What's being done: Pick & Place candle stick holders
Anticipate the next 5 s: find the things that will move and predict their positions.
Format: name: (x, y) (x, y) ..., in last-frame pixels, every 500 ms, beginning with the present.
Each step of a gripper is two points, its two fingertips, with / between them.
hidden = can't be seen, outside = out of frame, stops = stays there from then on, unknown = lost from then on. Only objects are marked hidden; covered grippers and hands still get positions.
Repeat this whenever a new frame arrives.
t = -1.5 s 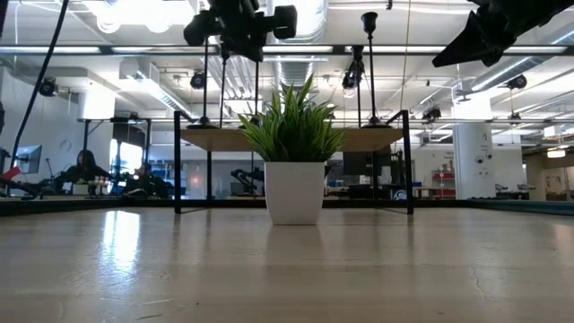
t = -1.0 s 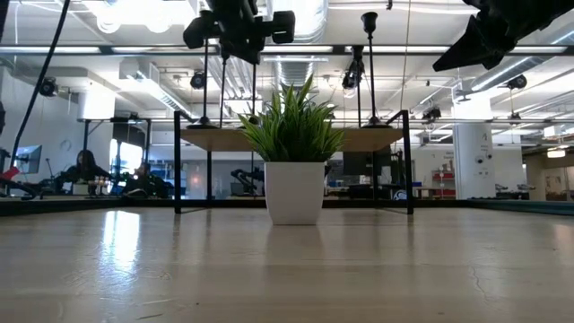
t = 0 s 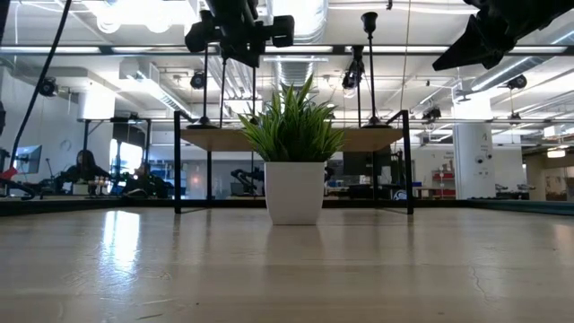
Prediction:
robot's left gripper: (252, 63)/(255, 62) (251, 62)/(255, 62) (249, 63)/(256, 63) (246, 63)/(261, 63) (250, 59)/(266, 59) (253, 41)/(269, 39) outside (169, 62)/(166, 54) (147, 67)/(132, 54) (150, 62)/(136, 51) (150, 63)/(136, 52)
robot's right gripper: (433, 68)/(433, 68) (433, 68)/(433, 68) (433, 68)/(433, 68) (433, 68)/(433, 68) (433, 68)/(433, 68) (434, 68)/(434, 68) (437, 49)/(437, 49) (440, 31)/(439, 31) (523, 34)/(523, 34) outside outside

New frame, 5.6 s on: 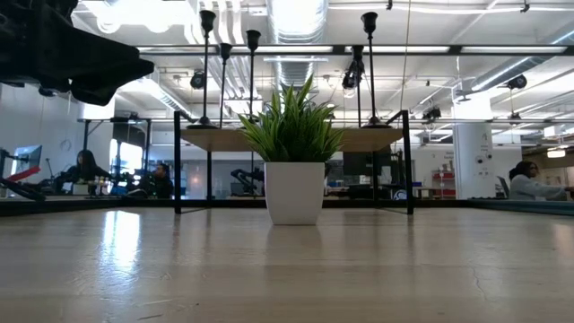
short black candlestick holder: hidden hidden (472, 55) (367, 45) (353, 57) (339, 68) (332, 78) (332, 83) (329, 86) stops
robot's left gripper: (150, 65)/(136, 54) (150, 65)/(137, 54) (158, 52)/(148, 43) (165, 28)/(157, 19) (165, 36)/(156, 28) stops
robot's right gripper: outside outside (459, 29)/(460, 30) (353, 30)/(353, 30) (318, 60)/(318, 60) (323, 72)/(324, 72) (329, 81)/(330, 81) (331, 88)/(332, 88) (327, 94)/(327, 94) stops

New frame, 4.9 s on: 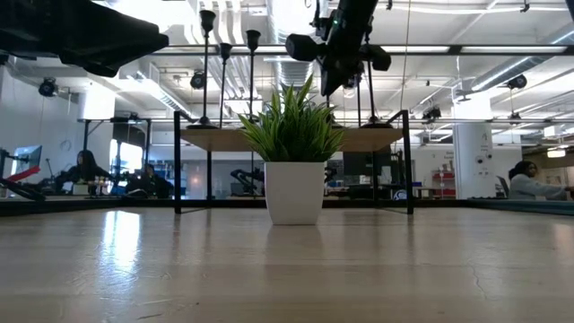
robot's left gripper: (165, 39)/(156, 30) (165, 39)/(156, 30) (165, 39)/(156, 30) (165, 39)/(156, 30) (168, 28)/(159, 22) (168, 32)/(168, 31) (152, 50)/(148, 48) (143, 58)/(142, 58) (161, 97)/(160, 97) (157, 102)/(157, 102) (154, 124)/(154, 124)
robot's right gripper: (325, 95)/(326, 95) (319, 94)/(329, 95) (320, 92)/(333, 93) (327, 90)/(340, 89) (324, 77)/(338, 76) (378, 17)/(385, 19) (453, 56)/(453, 56) (435, 7)/(435, 7) (408, 63)/(408, 63) (433, 60)/(433, 60) (427, 77)/(427, 77)

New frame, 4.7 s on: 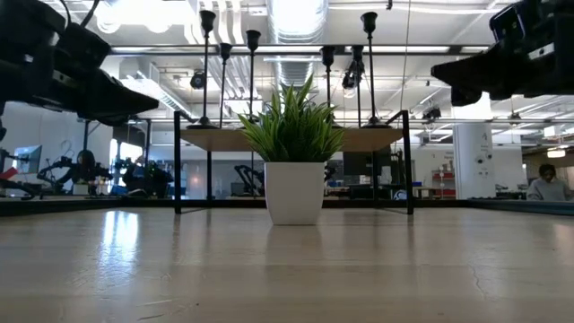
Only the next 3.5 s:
robot's left gripper: (155, 115)/(155, 115) (153, 132)/(152, 132) (149, 131)/(148, 131) (147, 94)/(145, 93) (146, 92)/(145, 91) (147, 89)/(146, 88) stops
robot's right gripper: (432, 69)/(432, 69) (427, 79)/(427, 79) (430, 97)/(430, 97) (454, 125)/(454, 125) (458, 74)/(458, 74) stops

